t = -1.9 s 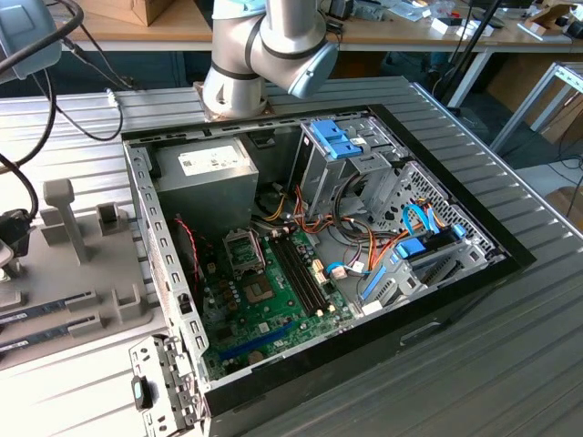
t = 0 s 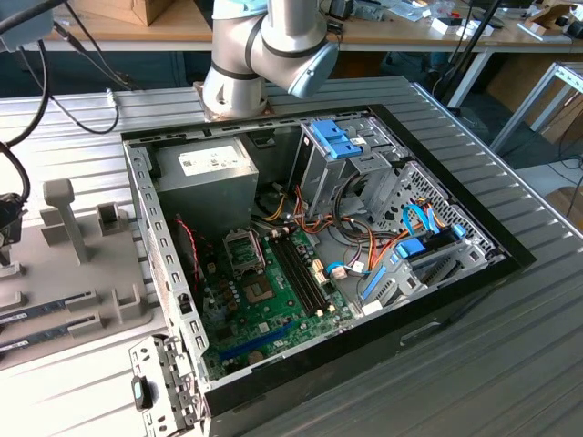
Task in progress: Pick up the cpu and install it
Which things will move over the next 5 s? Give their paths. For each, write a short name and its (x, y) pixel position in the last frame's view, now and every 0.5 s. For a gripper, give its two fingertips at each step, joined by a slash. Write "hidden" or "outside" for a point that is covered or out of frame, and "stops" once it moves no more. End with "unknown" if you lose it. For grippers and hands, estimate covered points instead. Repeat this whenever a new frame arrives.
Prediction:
gripper: (4, 259)/outside (2, 257)/outside (1, 254)/outside outside outside outside outside outside outside outside outside

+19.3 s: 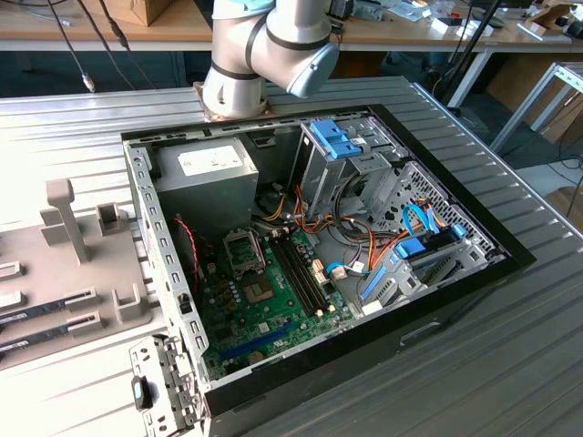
gripper: outside outside outside outside outside outside outside (6, 131)/outside (15, 131)/outside (24, 130)/outside (33, 130)/outside

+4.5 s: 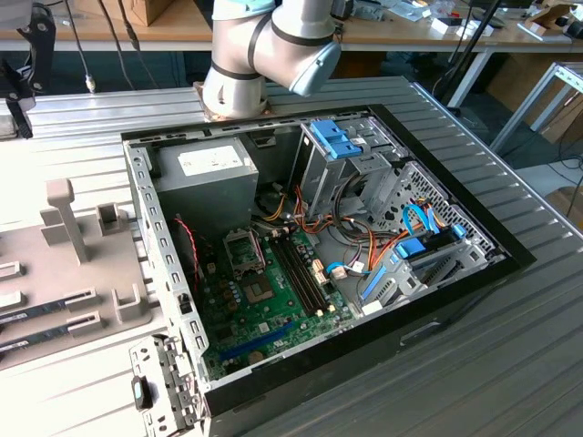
silver CPU chip: (0, 127) (9, 127) (17, 127) (26, 127) (35, 127) (47, 126) (59, 126) (70, 126) (80, 126) (88, 125) (97, 125)
gripper: (24, 130)/outside (33, 130)/outside (43, 130)/outside (52, 129)/(2, 136) (62, 129)/(13, 136) (73, 129)/(26, 135) (87, 128)/(40, 135) (96, 128)/(50, 134) (105, 127)/(60, 134) (112, 127)/(68, 134) (120, 127)/(77, 133)

